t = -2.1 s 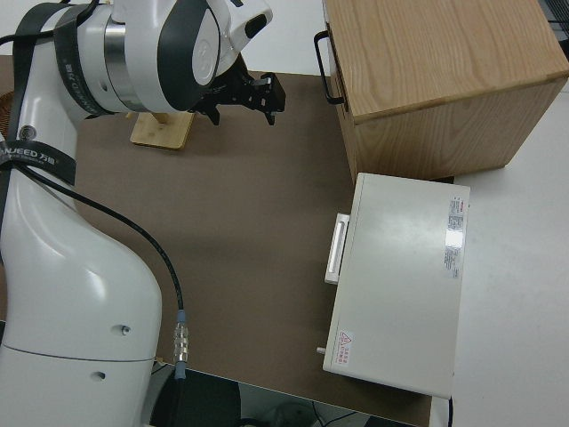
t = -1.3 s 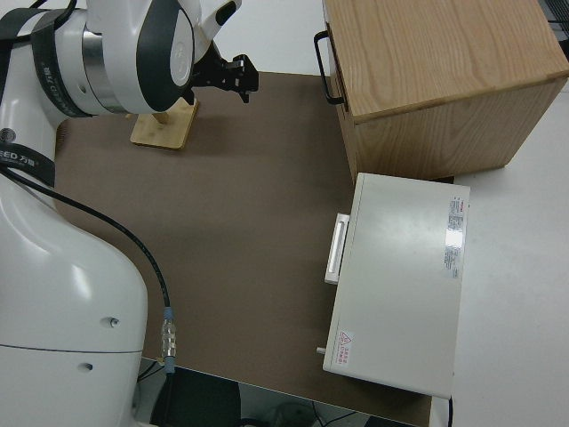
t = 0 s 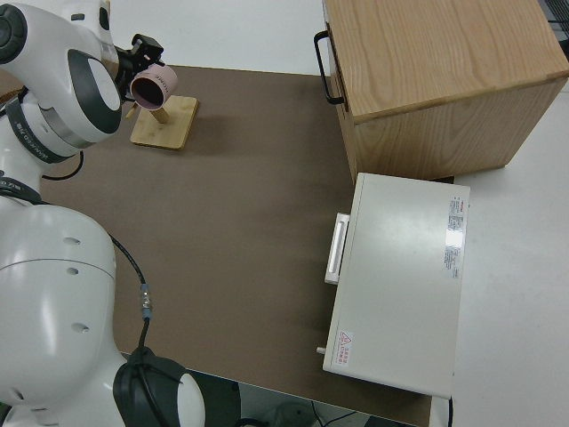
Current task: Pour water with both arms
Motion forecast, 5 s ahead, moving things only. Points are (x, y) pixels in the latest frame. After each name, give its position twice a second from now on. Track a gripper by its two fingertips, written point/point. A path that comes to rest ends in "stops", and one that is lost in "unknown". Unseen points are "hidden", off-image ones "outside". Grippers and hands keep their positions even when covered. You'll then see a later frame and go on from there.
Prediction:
robot's right gripper: (160, 64)/(134, 97) (167, 65)/(145, 99) (163, 64)/(142, 96) (166, 66)/(145, 96) (162, 65)/(142, 93) (166, 70)/(150, 94) (164, 75)/(155, 91) (163, 78)/(159, 85) (164, 78)/(163, 81) stops

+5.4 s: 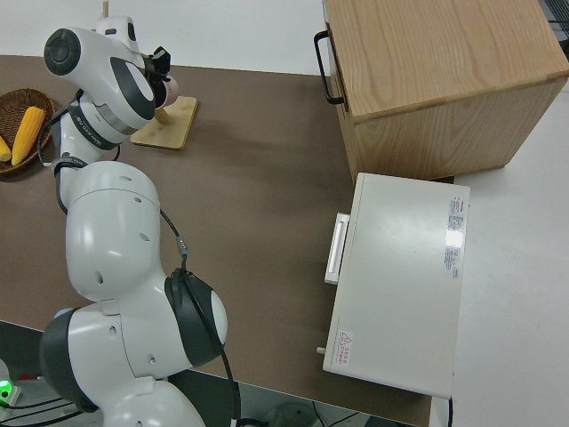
pink mug: (156, 89) (160, 88) (164, 88) (173, 86) (198, 82) (220, 86) (236, 106) (193, 127) (149, 148) (122, 157) (95, 167)
robot's right gripper: (167, 79)/(166, 80) (169, 79)/(168, 81) (173, 80)/(172, 82) (182, 73)/(180, 75) (202, 63)/(200, 65) (235, 72)/(233, 73) (253, 98)/(251, 100) (234, 130)/(232, 131) (169, 150)/(167, 150) (136, 166)/(134, 165) (109, 178)/(107, 177)

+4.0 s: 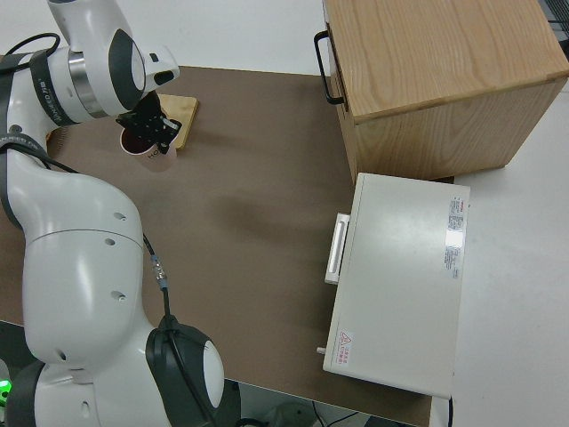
pink mug: (149, 148) (122, 157) (95, 167) (71, 168) (59, 178) (52, 191) (48, 196) stops
robot's right gripper: (169, 150)/(167, 150) (136, 166)/(134, 165) (109, 178)/(107, 177) (82, 179)/(80, 177) (64, 190)/(62, 189) (54, 203)/(52, 201) (59, 212)/(58, 210) (65, 217)/(49, 200) (63, 206)/(41, 183) (89, 190)/(60, 176) (142, 163)/(108, 166)

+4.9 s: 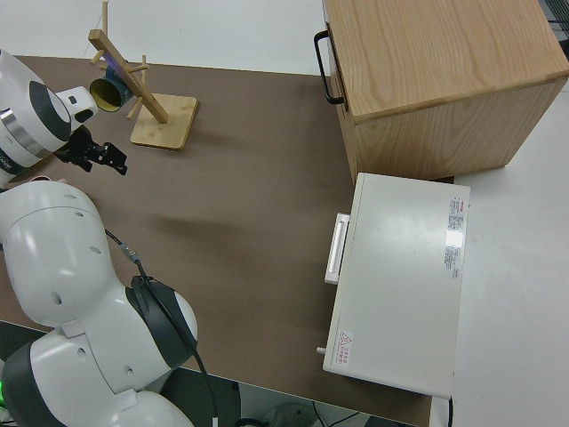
robot's left gripper: outside outside (2, 226)/outside outside (8, 232)/outside (12, 228)/outside (13, 229)/outside (11, 230)/outside stops
robot's right gripper: (127, 171)/(94, 169) (191, 137)/(155, 148) (247, 137)/(206, 144) (276, 143)/(233, 141) (275, 145)/(229, 142) (293, 147)/(246, 144) (291, 145)/(243, 143) (279, 135)/(231, 134) (275, 134)/(226, 133) stops

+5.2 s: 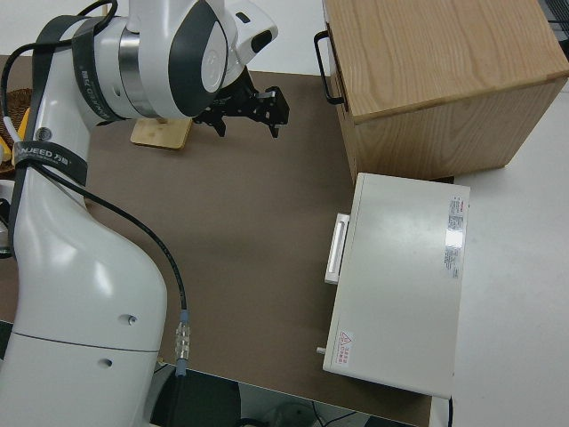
robot's left gripper: (9, 231)/outside (8, 231)/outside (7, 229)/outside (6, 230)/outside (6, 227)/outside (9, 225)/outside outside outside outside outside outside

